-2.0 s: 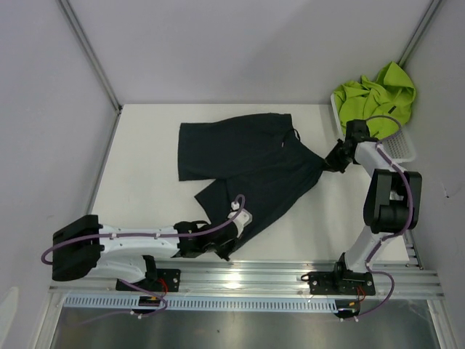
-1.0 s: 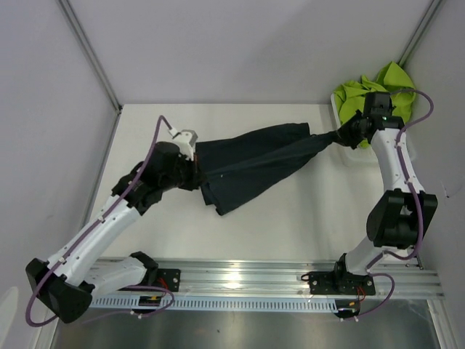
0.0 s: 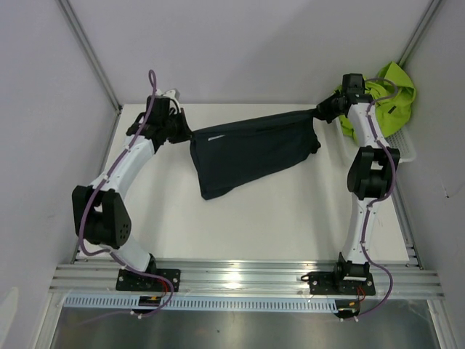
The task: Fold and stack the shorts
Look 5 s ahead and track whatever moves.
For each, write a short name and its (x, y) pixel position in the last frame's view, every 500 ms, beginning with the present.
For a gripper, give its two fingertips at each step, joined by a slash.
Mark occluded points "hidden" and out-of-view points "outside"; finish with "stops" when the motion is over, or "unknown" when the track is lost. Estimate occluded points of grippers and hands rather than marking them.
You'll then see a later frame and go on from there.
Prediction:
dark navy shorts: (248, 151) (248, 151) (248, 151) (248, 151) (248, 151) (241, 152) (224, 169) (220, 175) stops
robot's left gripper: (193, 136)/(193, 136) (178, 137)/(195, 130) (182, 144)/(202, 138) (194, 163)/(215, 159) (191, 163)/(212, 159) (190, 164)/(211, 160) (195, 170)/(216, 167) (209, 176)/(229, 176) (244, 168)/(263, 171) (253, 186)/(268, 190) (263, 183)/(283, 190)
robot's right gripper: (312, 115)/(312, 115) (300, 90)/(308, 107) (303, 111)/(317, 124) (301, 139)/(316, 151) (302, 138)/(316, 153) (301, 143)/(304, 145) (274, 179)/(277, 179) (264, 200)/(285, 206) (279, 187)/(296, 197) (276, 177)/(289, 186) (274, 175)/(286, 183)

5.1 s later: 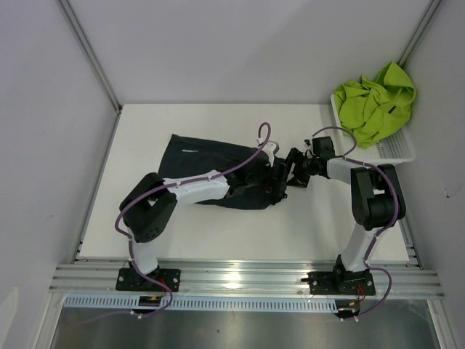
dark navy shorts: (218, 174) (215, 175) (209, 175) (208, 176) (206, 176) (205, 177) (207, 177) (210, 178) stops
robot's left gripper: (265, 181)/(285, 188) (262, 188)/(280, 195) (264, 194)/(271, 197) (264, 194)/(270, 196) (264, 195)/(269, 197) (260, 197)/(263, 198) (260, 202)/(267, 204) (267, 203)/(280, 208) (257, 200)/(278, 207) (247, 178)/(267, 181) (251, 184)/(266, 186)
robot's right gripper: (274, 175)/(286, 183) (275, 176)/(285, 183) (278, 176)/(287, 182) (283, 180)/(290, 185) (278, 178)/(283, 181) (280, 181)/(280, 181) (281, 179)/(281, 179) (281, 171)/(281, 171) (280, 165)/(285, 170) (279, 163)/(289, 174) (270, 171)/(281, 182)

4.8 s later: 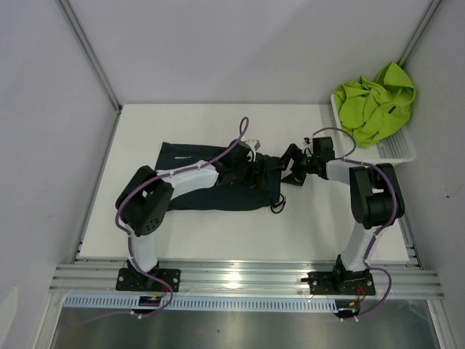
dark navy shorts: (214, 179) (212, 178) (211, 177) (211, 177) (210, 177) (209, 179) (208, 188) (213, 195) (229, 194) (254, 187) (253, 188)
robot's left gripper: (250, 184)/(268, 187) (249, 182)/(264, 185) (249, 180)/(263, 184) (249, 181)/(264, 185) (249, 181)/(263, 185) (250, 182)/(264, 187) (254, 187)/(266, 193) (254, 188)/(267, 194) (234, 187)/(250, 190) (203, 208)/(220, 208) (201, 206)/(214, 205)
robot's right gripper: (271, 169)/(281, 179) (271, 176)/(283, 186) (267, 179)/(278, 189) (268, 186)/(279, 198) (263, 183)/(273, 196) (267, 179)/(272, 187) (270, 175)/(275, 182) (273, 178)/(273, 178) (297, 168)/(297, 168) (310, 154)/(310, 154) (301, 154)/(301, 154)

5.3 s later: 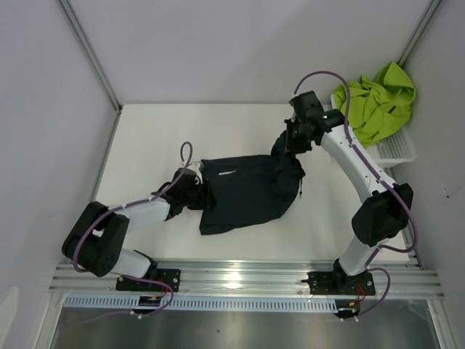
dark navy shorts: (250, 190) (244, 193) (239, 196) (236, 198) (236, 198) (235, 198) (235, 198) (233, 200) (225, 203) stops
robot's left gripper: (206, 203)/(216, 203) (208, 204)/(217, 204) (208, 206)/(216, 206) (207, 206)/(216, 206) (206, 208)/(215, 208) (196, 208)/(207, 206) (194, 201)/(205, 198) (202, 185)/(213, 182) (197, 181)/(210, 178) (200, 194)/(214, 191) (213, 187)/(227, 185)
robot's right gripper: (287, 153)/(287, 153) (249, 167)/(249, 167) (232, 176)/(232, 176) (230, 177)/(230, 177) (224, 185)/(226, 184) (215, 190)/(226, 191) (216, 184)/(219, 185) (217, 193)/(218, 193) (207, 190)/(216, 192) (231, 154)/(248, 155) (242, 172)/(249, 173)

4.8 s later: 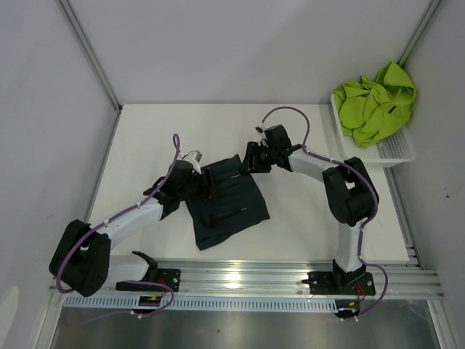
dark navy shorts: (225, 203) (225, 204) (223, 205) (208, 194) (201, 188) (199, 186) (195, 183) (187, 191) (171, 207) (158, 218) (156, 217)
robot's left gripper: (209, 194)/(223, 192) (212, 189)/(226, 187) (209, 191)/(222, 190) (216, 186)/(228, 186) (203, 174)/(221, 174) (179, 193)/(198, 188) (189, 201)/(204, 195) (189, 208)/(206, 201) (178, 186)/(199, 179) (167, 185)/(189, 179) (163, 186)/(187, 180)
robot's right gripper: (240, 170)/(249, 171) (234, 170)/(247, 172) (237, 177)/(237, 177) (219, 223)/(234, 222) (232, 213)/(248, 216) (211, 201)/(225, 209) (205, 189)/(217, 196) (211, 187)/(216, 189) (205, 199)/(205, 199) (182, 214)/(182, 214) (171, 212)/(180, 215)

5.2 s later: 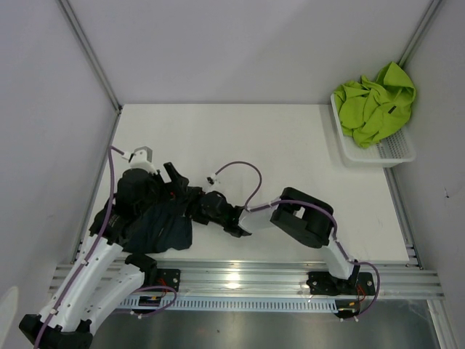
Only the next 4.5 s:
lime green shorts: (376, 104) (376, 104) (376, 104) (376, 104) (376, 104) (376, 104) (375, 104) (375, 104) (349, 83) (305, 105)
robot's left gripper: (163, 185)/(186, 179) (166, 184)/(189, 180) (168, 183)/(191, 180) (168, 182)/(191, 180) (168, 183)/(191, 180) (171, 182)/(193, 180) (174, 186)/(196, 184) (179, 188)/(200, 185) (181, 186)/(201, 182) (186, 173)/(206, 167)
robot's right gripper: (176, 209)/(189, 213) (223, 176)/(245, 181) (246, 154)/(266, 160) (252, 153)/(270, 155) (269, 154)/(290, 158) (314, 110)/(336, 122) (363, 101)/(381, 117) (362, 117)/(364, 118) (356, 64)/(356, 64) (341, 28)/(341, 28)

